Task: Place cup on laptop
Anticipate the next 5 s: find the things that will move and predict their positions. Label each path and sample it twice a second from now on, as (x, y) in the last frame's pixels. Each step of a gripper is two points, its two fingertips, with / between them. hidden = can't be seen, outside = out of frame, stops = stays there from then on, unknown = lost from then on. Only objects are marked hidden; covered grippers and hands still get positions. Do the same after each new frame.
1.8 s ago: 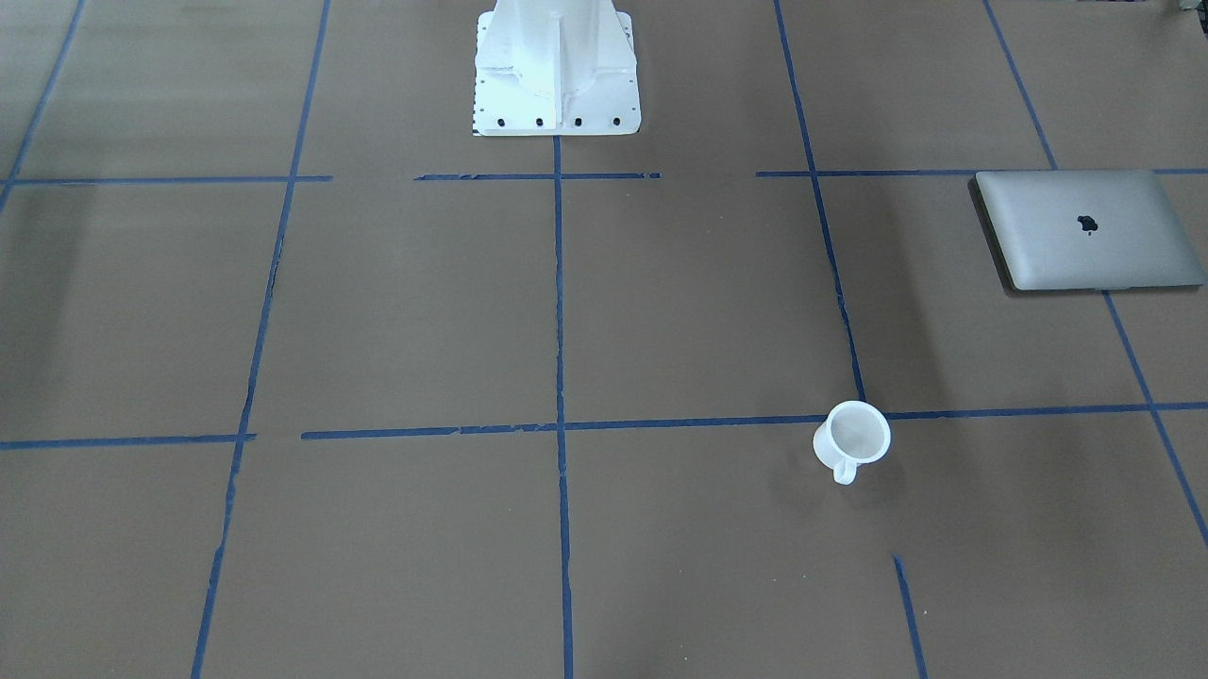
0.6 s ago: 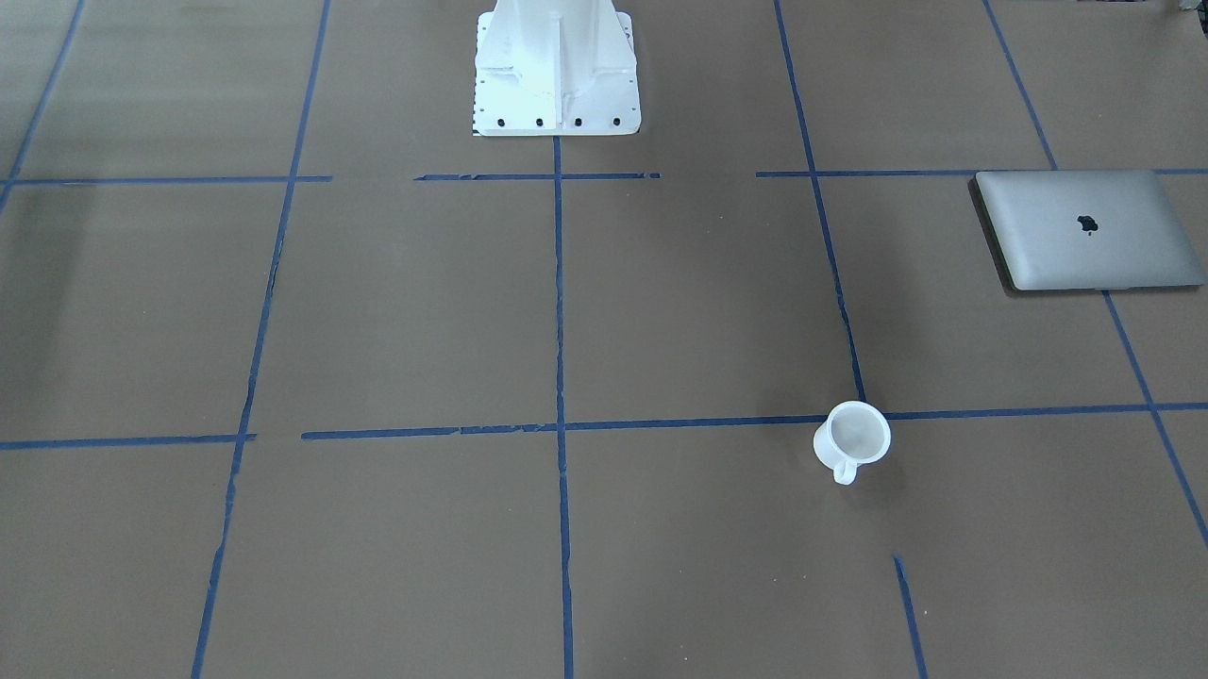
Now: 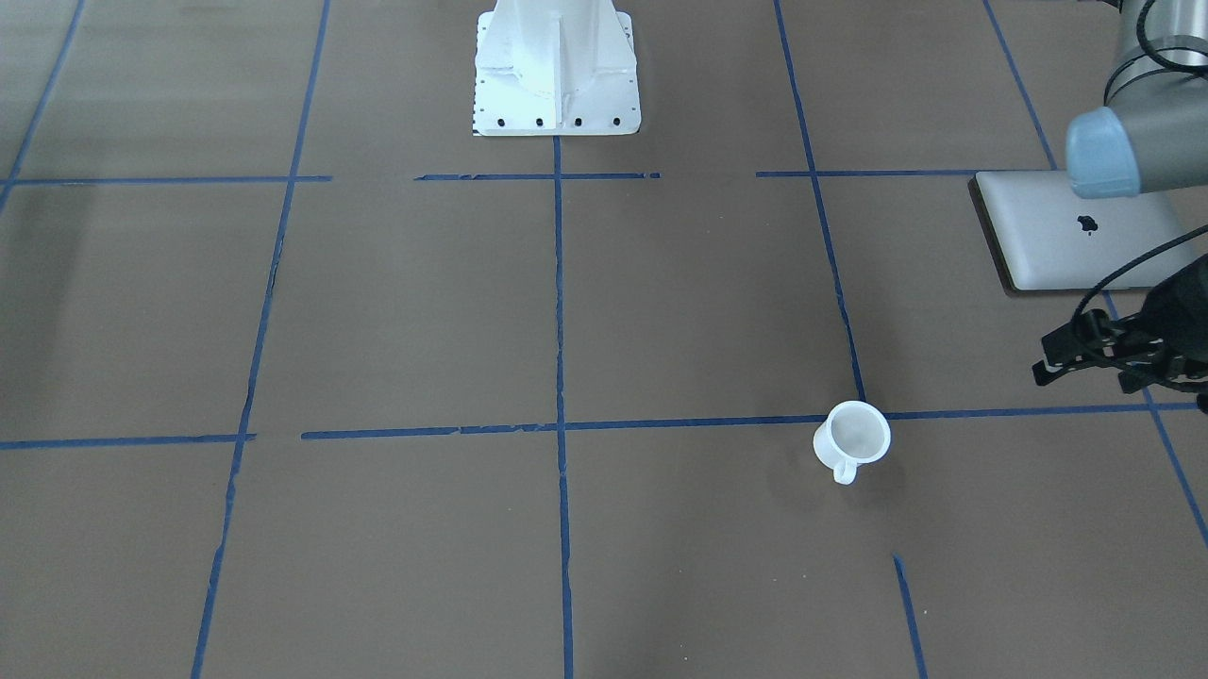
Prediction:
white cup with handle: (851, 439) (851, 439) (851, 439) (851, 439) (853, 439) (872, 436) (890, 433) (962, 386) (1055, 294) (1104, 220) (1116, 210)
robot's left gripper: (1121, 386)/(1041, 377) (989, 422)/(912, 418) (937, 470)/(862, 463) (899, 480)/(830, 470) (878, 475)/(817, 465) (850, 473)/(830, 469) (866, 482)/(855, 480) (964, 453)/(952, 452) (1070, 338)/(1058, 337) (1115, 252)/(1104, 251) (1127, 249)/(1118, 249)

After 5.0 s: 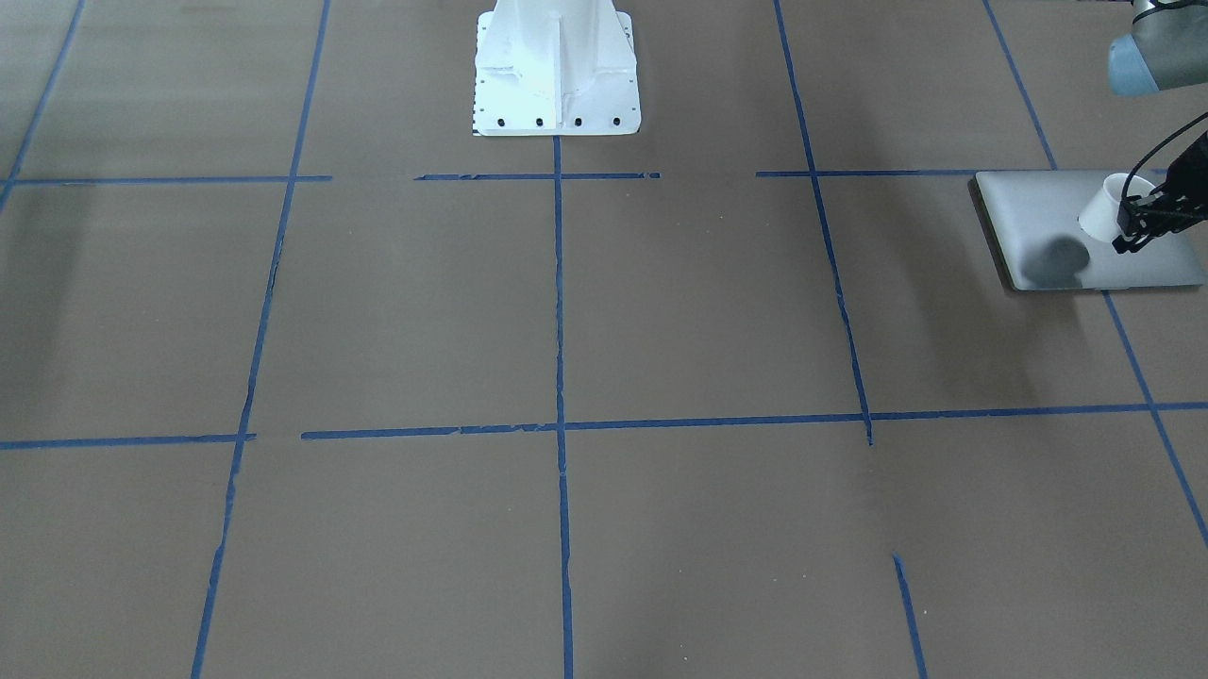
robot's left gripper: (1128, 249)/(1118, 249) (1128, 250)/(1119, 250) (1125, 249)/(1116, 250) (1118, 247)/(1109, 248) (1125, 245)/(1093, 247) (1140, 256)/(1082, 255) (1198, 275)/(1131, 268) outside outside stops

